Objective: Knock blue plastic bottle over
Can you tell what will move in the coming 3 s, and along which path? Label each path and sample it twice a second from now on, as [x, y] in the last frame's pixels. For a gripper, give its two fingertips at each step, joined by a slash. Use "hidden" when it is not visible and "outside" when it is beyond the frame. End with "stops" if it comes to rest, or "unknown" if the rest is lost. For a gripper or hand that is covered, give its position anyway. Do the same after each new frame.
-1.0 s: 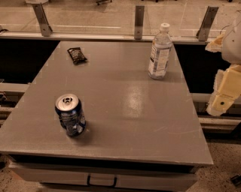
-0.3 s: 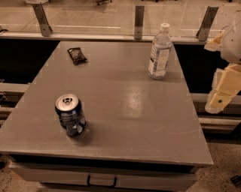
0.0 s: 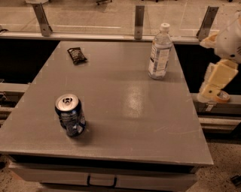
clear plastic bottle with blue and white label: [160, 53] [160, 53] [159, 53] [158, 53] [146, 59] [128, 69] [110, 79]
robot gripper: [201, 99]/[201, 44] [184, 89]/[193, 45] [169, 83]/[181, 45] [155, 80]/[165, 43] [145, 80]/[153, 43] [137, 82]/[142, 43] [129, 85]/[131, 42]

